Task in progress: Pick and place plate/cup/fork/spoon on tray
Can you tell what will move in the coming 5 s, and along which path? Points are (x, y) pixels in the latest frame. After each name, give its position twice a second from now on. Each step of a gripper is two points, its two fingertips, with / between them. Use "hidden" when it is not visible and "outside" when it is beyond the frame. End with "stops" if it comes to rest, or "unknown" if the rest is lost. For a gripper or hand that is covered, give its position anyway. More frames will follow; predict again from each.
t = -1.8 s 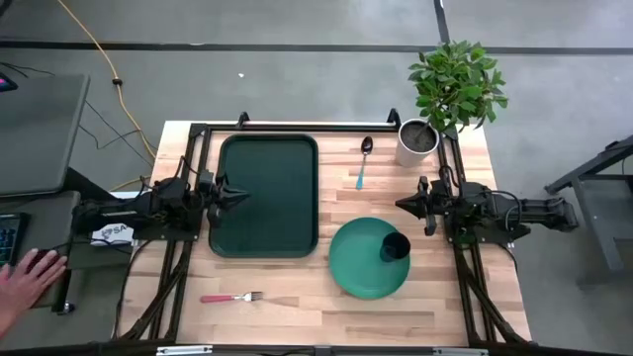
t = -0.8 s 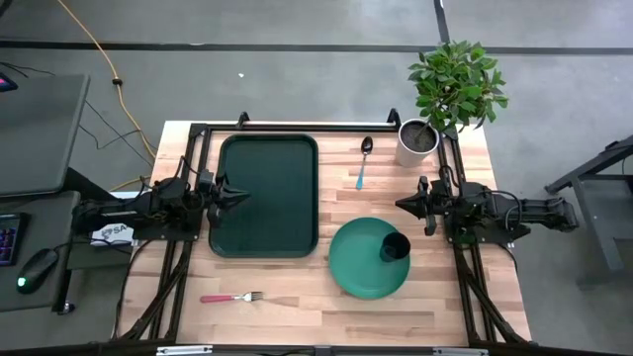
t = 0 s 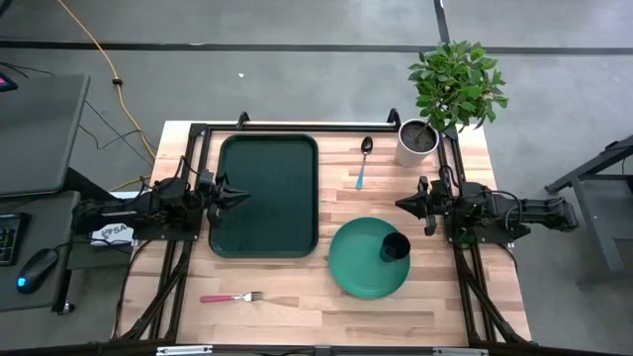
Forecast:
robot's right gripper: (395, 203)/(395, 203) (395, 203)/(395, 203) (395, 203)/(395, 203) (395, 203)/(395, 203) (395, 203)/(395, 203) (395, 203)/(395, 203) (395, 203)/(395, 203) (449, 150)/(449, 150) (421, 224)/(425, 219) (405, 235)/(412, 229) (400, 238)/(408, 231)

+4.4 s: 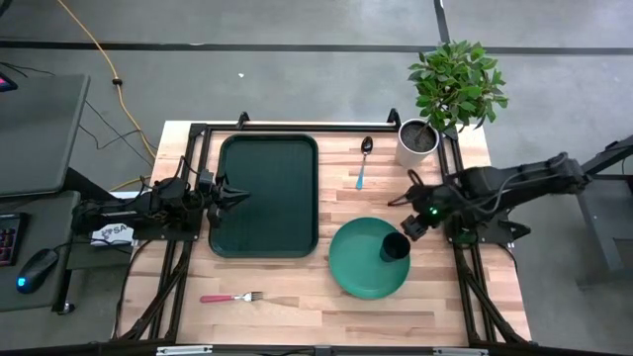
dark cup: (395, 247) (395, 247) (388, 241) (356, 210) (324, 178) (301, 156) (307, 164) (316, 169) (323, 172) (307, 169) (296, 165)
dark green tray: (264, 196) (264, 196) (264, 196) (264, 196) (264, 196) (264, 196) (264, 196) (270, 195) (282, 194) (287, 195) (288, 195)
robot's right gripper: (405, 233)/(412, 228) (400, 236)/(408, 230) (403, 239)/(405, 236) (371, 210)/(371, 209) (315, 162)/(315, 162) (307, 149)/(307, 149) (318, 157)/(318, 157) (319, 167)/(319, 167) (342, 167)/(342, 167) (315, 157)/(315, 157) (308, 152)/(308, 152)

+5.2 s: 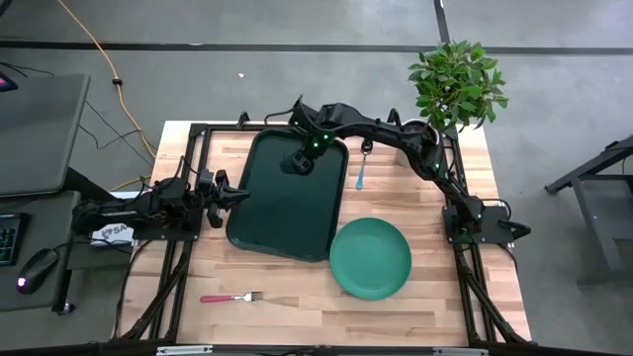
dark cup: (293, 165) (287, 168) (283, 158) (270, 150) (266, 150) (265, 148) (265, 151) (268, 162) (270, 176) (271, 190) (274, 186)
robot's left gripper: (249, 195)/(249, 195) (239, 170)/(239, 170) (256, 172)/(259, 178) (266, 161)/(275, 168) (262, 161)/(270, 168) (259, 157)/(264, 161) (259, 157)/(259, 157) (262, 162)/(262, 162) (264, 184)/(264, 184) stops
robot's right gripper: (307, 157)/(307, 157) (299, 161)/(299, 161) (291, 153)/(291, 153) (286, 148)/(286, 148) (284, 152)/(284, 152) (276, 153)/(276, 153) (276, 156)/(279, 154) (276, 165)/(286, 159) (281, 182)/(287, 178) (275, 191)/(281, 187) (277, 172)/(282, 169)

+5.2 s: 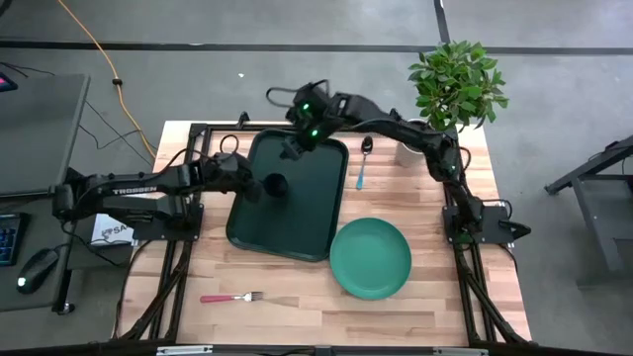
dark cup: (275, 185) (280, 176) (278, 173) (277, 175) (274, 167) (271, 147) (267, 144) stops
robot's left gripper: (263, 183)/(263, 183) (266, 171)/(266, 171) (274, 148)/(276, 150) (272, 155)/(280, 161) (267, 161)/(269, 163) (265, 128)/(265, 128) (261, 136)/(261, 136) (259, 135)/(262, 137) (258, 111)/(266, 117) (267, 122)/(271, 128) (260, 141)/(257, 148)
robot's right gripper: (280, 157)/(285, 154) (292, 132)/(297, 128) (300, 128)/(305, 124) (313, 128)/(319, 123) (314, 126)/(320, 121) (315, 124)/(321, 119) (315, 122)/(322, 118) (315, 122)/(322, 118) (315, 123)/(322, 118) (345, 179)/(349, 171) (376, 224)/(380, 218)

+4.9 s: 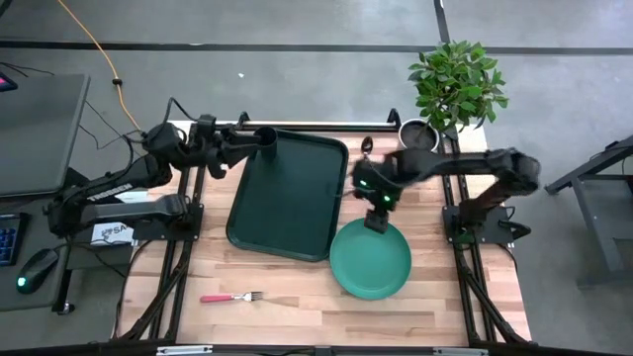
green plate: (371, 258) (371, 258) (371, 258) (362, 254) (326, 229) (297, 201) (289, 195) (285, 200) stops
robot's right gripper: (371, 225)/(374, 218) (390, 230)/(396, 226) (390, 231)/(396, 228) (392, 233)/(393, 233) (368, 209)/(368, 209) (327, 191)/(327, 191) (323, 193)/(323, 193) (318, 194)/(322, 194) (318, 176)/(326, 176) (356, 178)/(365, 177) (362, 159)/(371, 161)

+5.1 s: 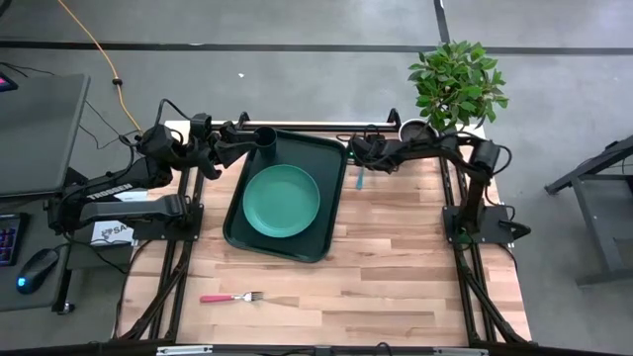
spoon with blue handle: (363, 162) (366, 162) (367, 162) (346, 163) (325, 154) (318, 157) (313, 157) (312, 149) (315, 142) (315, 145) (315, 149)
robot's right gripper: (363, 159)/(372, 160) (368, 162)/(370, 162) (366, 164)/(366, 164) (344, 157)/(344, 157) (323, 154)/(323, 154) (317, 158)/(317, 158) (311, 158)/(311, 158) (309, 152)/(309, 152) (314, 145)/(314, 145) (313, 146)/(313, 146) (313, 151)/(313, 150)

